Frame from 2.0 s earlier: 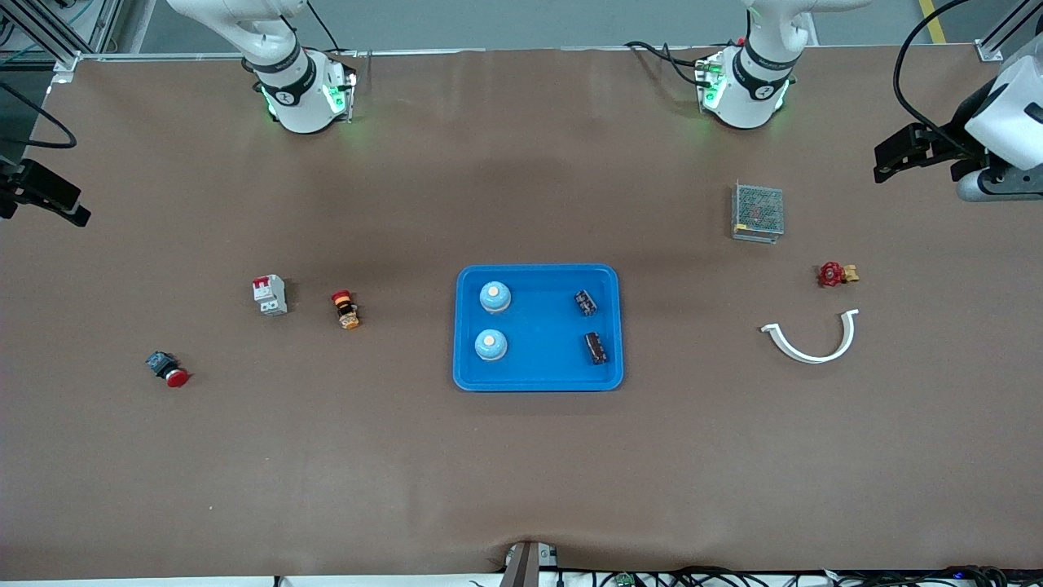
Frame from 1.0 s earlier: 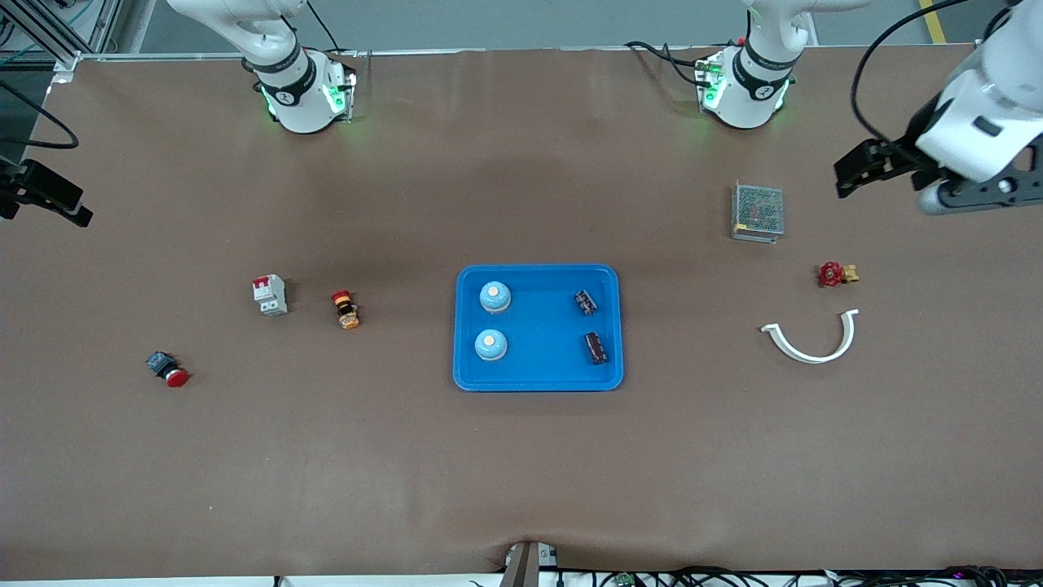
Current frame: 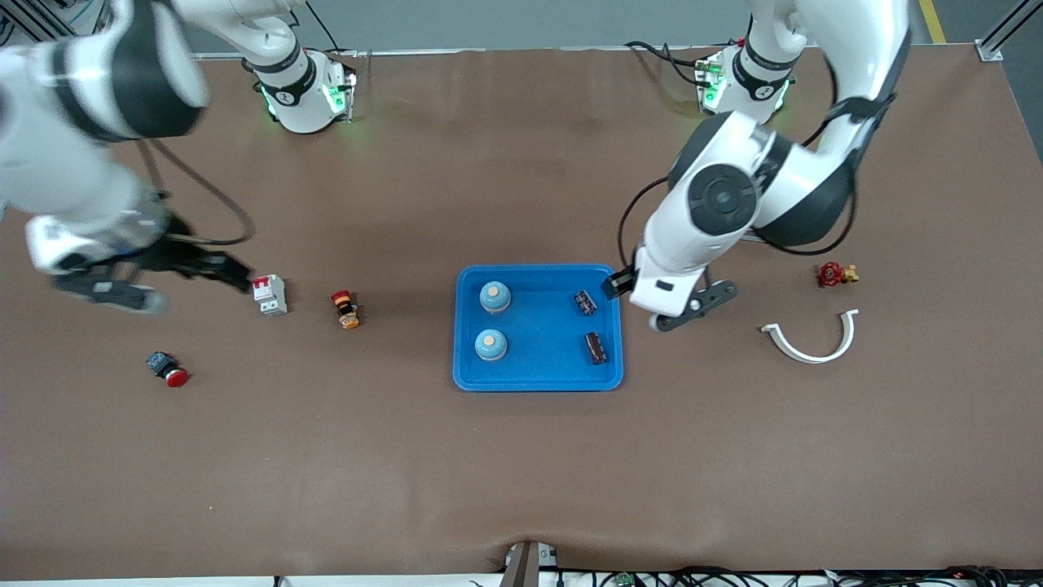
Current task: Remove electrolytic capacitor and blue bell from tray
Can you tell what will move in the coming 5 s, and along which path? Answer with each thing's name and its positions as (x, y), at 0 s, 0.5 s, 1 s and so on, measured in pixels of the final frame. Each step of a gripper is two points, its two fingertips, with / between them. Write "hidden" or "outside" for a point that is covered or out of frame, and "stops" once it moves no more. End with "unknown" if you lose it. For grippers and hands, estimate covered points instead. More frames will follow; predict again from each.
robot's left gripper: (615, 292)/(655, 271) (570, 318)/(598, 294) (569, 313)/(591, 293) (575, 305)/(587, 295) (583, 310)/(595, 299) (657, 315)/(670, 304) (705, 319)/(719, 308) (753, 312)/(768, 302) (789, 309)/(803, 301) stops
robot's right gripper: (198, 275)/(249, 288) (357, 276)/(405, 288) (409, 310)/(454, 318) (433, 306)/(473, 320) (453, 295)/(494, 307) (485, 294)/(527, 301) (483, 295)/(525, 299) (476, 299)/(517, 304) (475, 300)/(516, 304) (483, 302)/(510, 305) (484, 302)/(511, 304)

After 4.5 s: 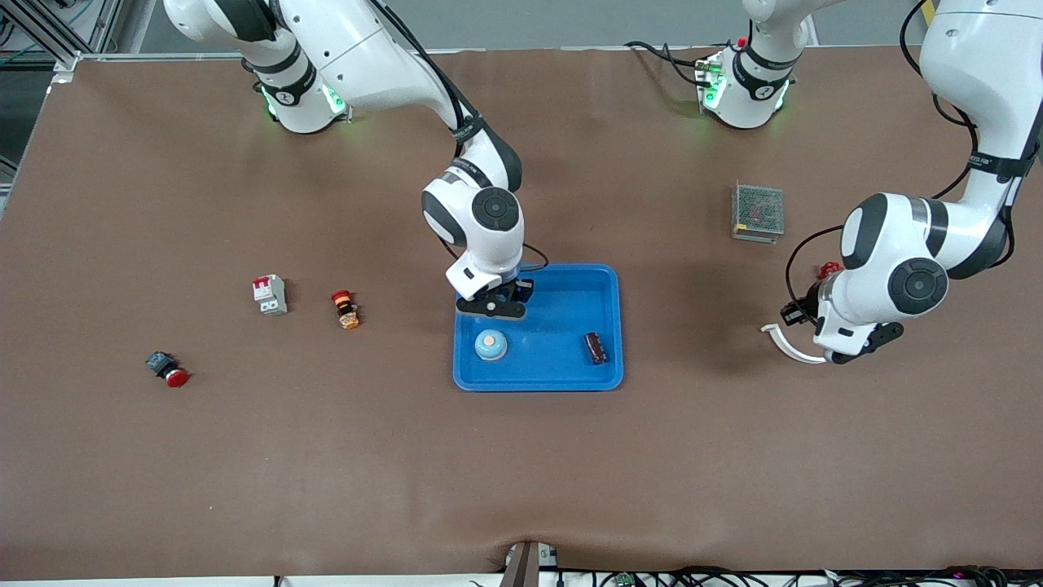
robot's left gripper: (789, 310)/(803, 303) (791, 311)/(805, 304) (793, 316)/(807, 310) (791, 319)/(806, 312) (792, 328)/(832, 309) (780, 328)/(825, 309) (730, 338)/(775, 318) (671, 335)/(714, 314) (621, 338)/(660, 315) (598, 350)/(627, 329) (577, 354)/(601, 336)
robot's right gripper: (483, 302)/(510, 305) (484, 302)/(511, 304) (484, 302)/(511, 305) (484, 302)/(511, 306) (475, 301)/(503, 305) (453, 301)/(482, 304) (416, 313)/(446, 313) (379, 314)/(410, 313) (337, 305)/(369, 303) (307, 301)/(339, 298) (299, 297)/(329, 293)

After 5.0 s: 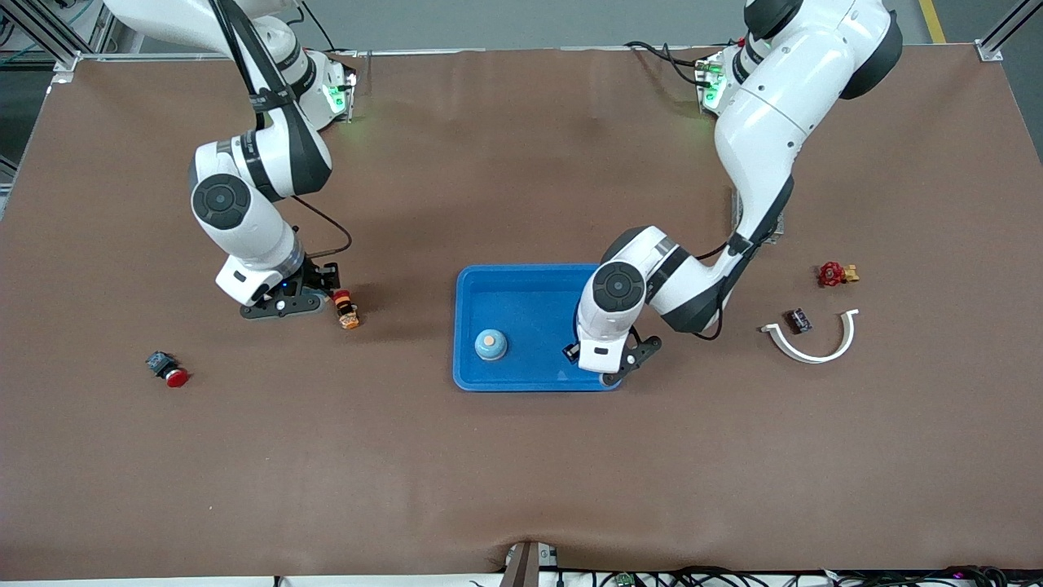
robot's left gripper: (578, 355)/(602, 336) (581, 351)/(595, 341) (589, 355)/(601, 346) (660, 360)/(674, 350) (728, 353)/(741, 344) (738, 353)/(752, 344) (745, 355)/(757, 346) (743, 361)/(768, 344) (753, 372)/(790, 347) (766, 360)/(810, 335) (775, 346)/(826, 324)
robot's right gripper: (298, 297)/(328, 293) (306, 279)/(334, 275) (298, 266)/(325, 262) (283, 265)/(310, 262) (238, 264)/(266, 259) (176, 254)/(204, 247) (176, 252)/(204, 245) (193, 257)/(221, 250) stops

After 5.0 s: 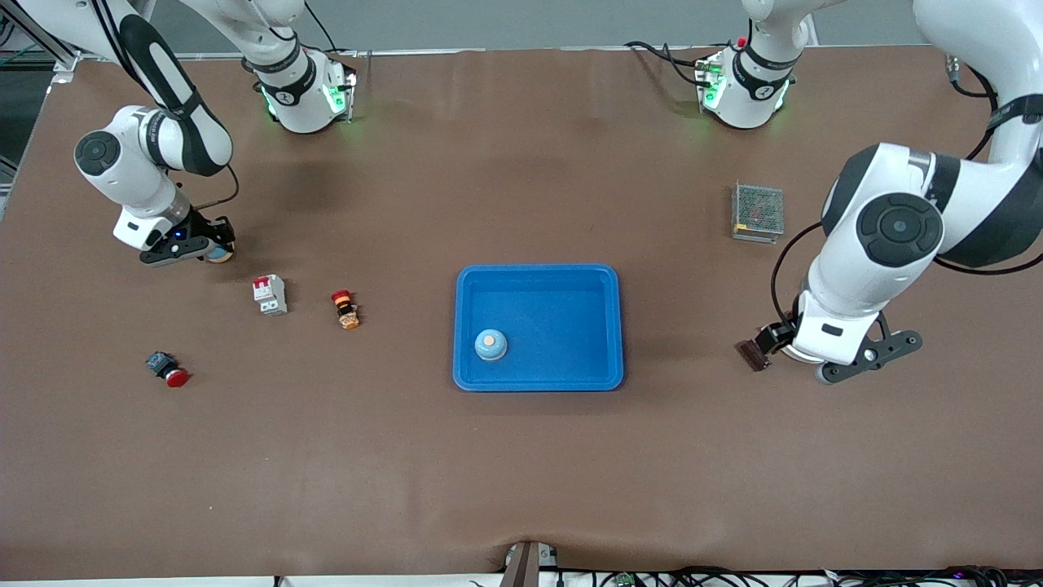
robot's left gripper: (774, 347)/(826, 325) (767, 324)/(824, 303) (781, 296)/(842, 280) (847, 231)/(914, 221) (890, 190)/(959, 187) (876, 169)/(944, 168) (858, 172)/(927, 173) (859, 176)/(927, 176) (860, 177)/(928, 178) (862, 195)/(930, 195) (864, 197)/(932, 198)
robot's right gripper: (201, 256)/(228, 249) (203, 260)/(230, 252) (191, 262)/(232, 251) (188, 270)/(230, 260) (223, 278)/(265, 271) (270, 272)/(314, 270) (352, 262)/(396, 267) (402, 291)/(446, 297) (435, 324)/(479, 329) (457, 334)/(502, 337) (465, 341)/(508, 343)

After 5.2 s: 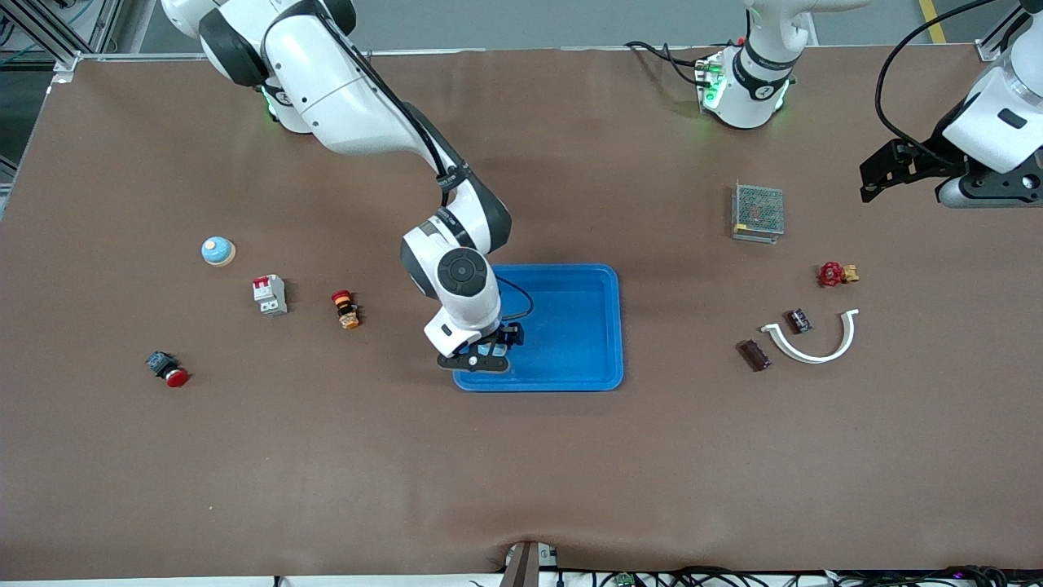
blue bell: (491, 344) (491, 344) (491, 344) (491, 344) (491, 344) hidden hidden (362, 342) (298, 328) (224, 314) (200, 306)
robot's right gripper: (465, 343)/(508, 346) (467, 348)/(510, 350) (469, 349)/(511, 351) (478, 351)/(506, 352) (478, 351)/(506, 353) (459, 349)/(489, 352) (423, 347)/(455, 350) (365, 349)/(398, 349) (284, 331)/(319, 327) (202, 319)/(236, 310) (189, 316)/(220, 305)

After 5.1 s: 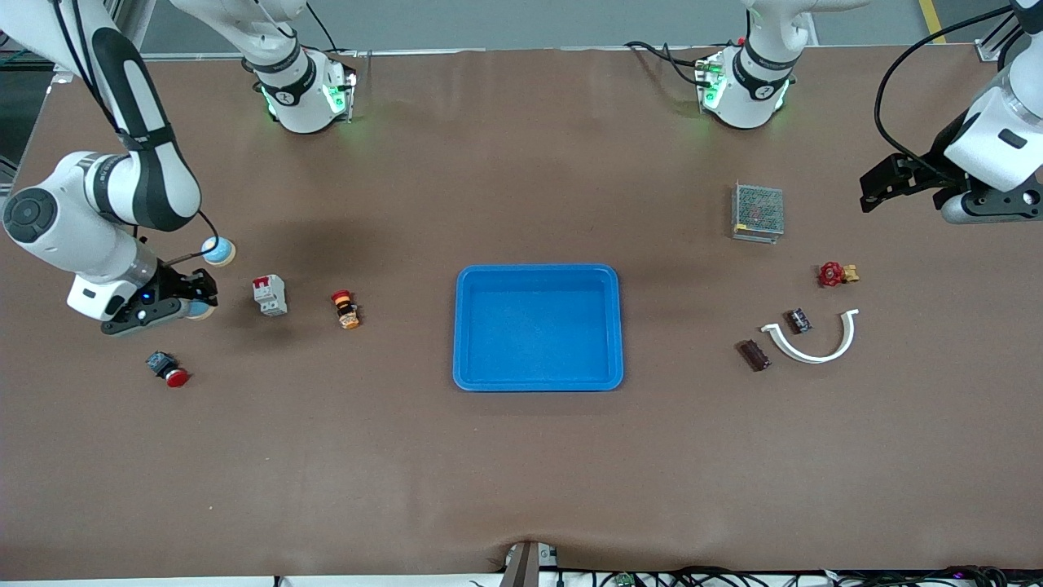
blue bell: (197, 305) (166, 293) (186, 294) (201, 300) stops
robot's left gripper: (865, 207)/(932, 204) (866, 206)/(933, 203) (867, 204)/(934, 201) (868, 203)/(935, 200) (869, 203)/(936, 200) (870, 202)/(937, 199) (874, 202)/(942, 198) (877, 200)/(945, 196) (878, 196)/(945, 192) (882, 191)/(950, 187) (891, 190)/(960, 185)
robot's right gripper: (183, 314)/(213, 303) (150, 301)/(180, 291) (172, 300)/(199, 291) (187, 309)/(213, 300) (191, 310)/(218, 301) (184, 311)/(224, 297) (170, 314)/(210, 298) (116, 329)/(160, 311) (120, 341)/(168, 327) (128, 339)/(180, 334) (85, 306)/(145, 304)

